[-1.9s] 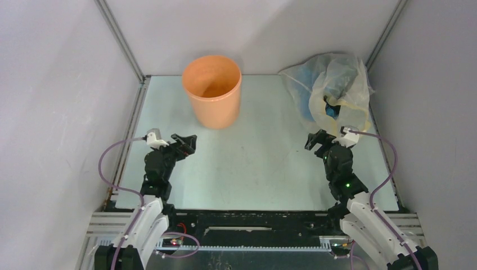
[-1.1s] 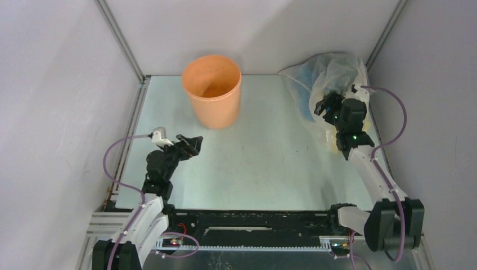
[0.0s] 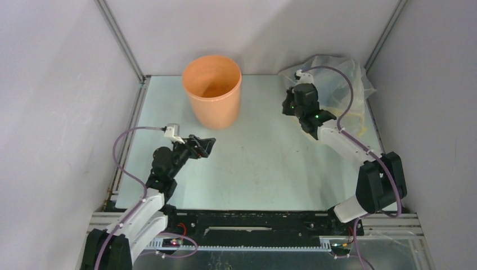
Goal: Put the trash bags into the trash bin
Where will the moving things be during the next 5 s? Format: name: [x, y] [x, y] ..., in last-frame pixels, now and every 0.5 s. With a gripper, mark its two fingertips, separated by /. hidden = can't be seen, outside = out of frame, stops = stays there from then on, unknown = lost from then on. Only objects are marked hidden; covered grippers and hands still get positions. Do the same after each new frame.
clear plastic bag with yellow rim: [330, 94] [329, 96] [328, 96] [328, 96] [327, 97] [326, 98] [319, 106] [312, 112] [305, 117] stops
blue trash bag: [315, 107] [317, 109] [319, 111] [319, 112] [318, 112] [316, 115] [315, 119] [305, 124] [297, 126] [293, 126] [292, 125]
robot's left gripper: [200, 138]/[214, 138] [213, 136]/[228, 140] [248, 123]/[260, 127] [276, 109]/[288, 113] [291, 110]/[291, 111] [288, 109]/[288, 109] [267, 122]/[267, 122] [251, 131]/[251, 131] [243, 125]/[243, 125] [245, 124]/[245, 124] [245, 116]/[245, 116]
robot's right gripper: [285, 103]/[285, 103] [298, 103]/[314, 106] [315, 120]/[327, 125] [316, 127]/[323, 131] [316, 127]/[321, 129] [305, 135]/[305, 135] [297, 133]/[297, 133] [271, 154]/[271, 154] [267, 141]/[283, 136] [271, 135]/[290, 126] [287, 117]/[303, 112]

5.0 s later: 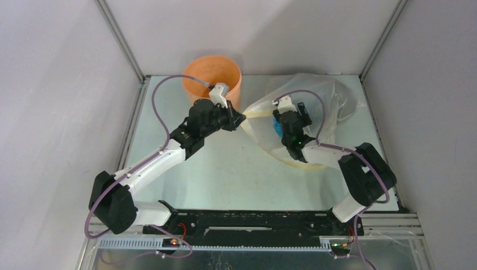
clear plastic bag with yellow rim: [303, 118] [300, 116] [306, 113] [310, 110] [311, 109] [309, 109] [307, 109] [305, 108] [305, 108] [307, 109] [309, 109]
blue trash bag: [291, 125] [292, 122] [292, 122] [292, 123] [293, 121] [293, 121] [294, 121] [295, 121] [289, 124] [267, 152] [251, 182]
robot's left gripper: [245, 116]/[245, 116] [261, 113]/[261, 113] [278, 108]/[278, 108] [284, 105]/[284, 105] [285, 96]/[285, 96] [281, 94]/[281, 94] [277, 98]/[277, 98] stops
robot's right gripper: [290, 114]/[305, 110] [340, 92]/[361, 99] [328, 107]/[350, 115] [306, 124]/[325, 125] [292, 130]/[294, 130] [296, 117]/[299, 118] [294, 114]/[303, 116] [296, 116]/[296, 116] [294, 109]/[294, 109] [272, 130]/[272, 130] [284, 132]/[303, 130]

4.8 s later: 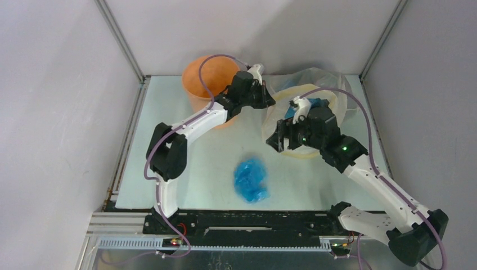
clear plastic bag with yellow rim: [309, 109] [310, 109] [312, 107] [315, 101] [315, 103] stops
robot's left gripper: [275, 102]/[275, 102] [280, 99]/[280, 99] [273, 102]/[283, 102] [237, 126]/[255, 130] [227, 157]/[246, 164] [232, 170]/[244, 175] [237, 177]/[237, 177] [239, 172]/[239, 172] [237, 170]/[237, 170] [232, 171]/[232, 171] [222, 174]/[222, 174]
robot's right gripper: [267, 140]/[282, 134] [272, 143]/[291, 137] [285, 121]/[285, 121] [347, 108]/[348, 108] [311, 115]/[332, 117] [276, 157]/[289, 151] [270, 184]/[280, 179] [259, 183]/[268, 178] [254, 194]/[266, 188] [261, 191]/[261, 191] [282, 176]/[282, 176]

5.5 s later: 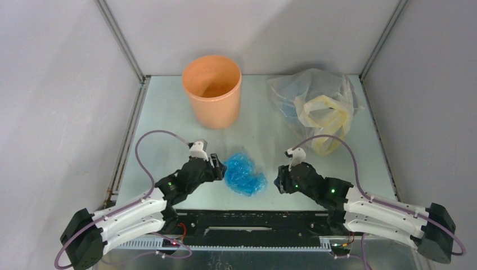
blue trash bag: [244, 175] [242, 175] [242, 173] [245, 164] [243, 141] [239, 115] [235, 89] [245, 122] [250, 145] [247, 155] [247, 151]
robot's left gripper: [213, 167]/[225, 166] [217, 160]/[231, 162] [222, 161]/[228, 163] [204, 161]/[206, 161] [203, 160]/[203, 160] [204, 137]/[204, 137] [178, 104]/[178, 104] [204, 122]/[204, 122] [212, 149]/[212, 149] [205, 130]/[205, 130] [209, 124]/[209, 124]
robot's right gripper: [275, 182]/[284, 179] [258, 185]/[269, 180] [264, 181]/[264, 181] [285, 166]/[285, 166] [305, 163]/[305, 163] [303, 150]/[303, 150] [309, 111]/[309, 111] [305, 128]/[305, 128] [297, 148]/[297, 148] [301, 148]/[301, 148] [298, 153]/[302, 152]

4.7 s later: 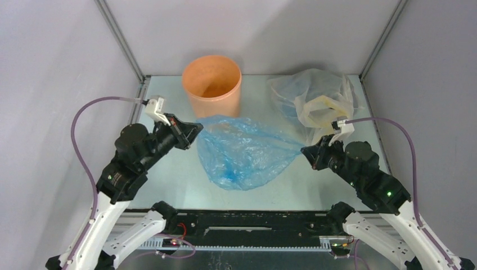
blue trash bag: [244, 152] [247, 153] [248, 158] [249, 159] [246, 160] [243, 164] [244, 168] [238, 164] [232, 159] [230, 157] [233, 151]
robot's left gripper: [203, 124]/[203, 124] [218, 133]/[218, 133] [224, 135]/[224, 135] [226, 137]/[226, 137] [226, 138]/[226, 138] [223, 141]/[223, 141] [225, 144]/[225, 144] [227, 140]/[227, 140] [231, 134]/[231, 134] [231, 137]/[231, 137] [226, 111]/[226, 111]
robot's right gripper: [302, 148]/[302, 148] [290, 161]/[299, 156] [263, 155]/[263, 154] [244, 144]/[244, 144] [228, 167]/[228, 167] [231, 170]/[231, 170] [235, 166]/[235, 166] [224, 167]/[224, 167] [222, 170]/[222, 170] [217, 169]/[217, 169] [219, 174]/[219, 174]

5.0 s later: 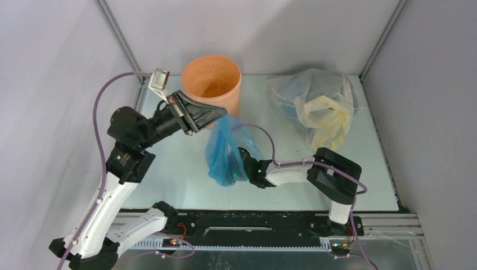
blue trash bag: [233, 151] [241, 149] [251, 151] [251, 153] [252, 154] [254, 155] [256, 158] [258, 161] [263, 165] [264, 169] [262, 174]
robot's left gripper: [226, 110]/[226, 110] [227, 119]/[227, 119] [216, 128]/[216, 128] [213, 129]/[213, 129] [215, 128]/[215, 128] [216, 128]/[216, 128] [200, 144]/[203, 144] [215, 135]/[215, 135] [257, 145]/[257, 145] [262, 157]/[262, 157] [261, 165]/[261, 165]
robot's right gripper: [220, 174]/[220, 174] [236, 161]/[236, 161] [270, 153]/[271, 153] [266, 159]/[277, 153] [268, 159]/[288, 147] [290, 153]/[298, 149] [294, 139]/[294, 139] [285, 140]/[285, 140] [283, 141]/[283, 141] stops

